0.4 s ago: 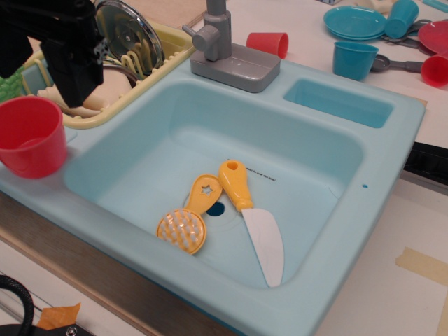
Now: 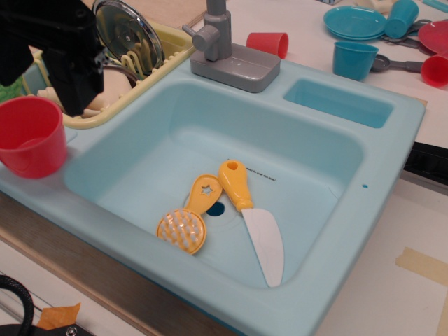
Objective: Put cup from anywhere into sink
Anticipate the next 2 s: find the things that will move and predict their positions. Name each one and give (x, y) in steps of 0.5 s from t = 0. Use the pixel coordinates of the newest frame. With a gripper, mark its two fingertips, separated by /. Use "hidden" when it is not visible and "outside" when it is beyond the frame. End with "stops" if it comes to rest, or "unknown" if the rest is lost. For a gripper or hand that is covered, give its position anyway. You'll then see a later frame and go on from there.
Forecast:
black gripper: (6, 85)/(74, 115) (3, 112)/(68, 136) (8, 141)/(69, 160) (20, 154)/(59, 172) (25, 157)/(53, 169)

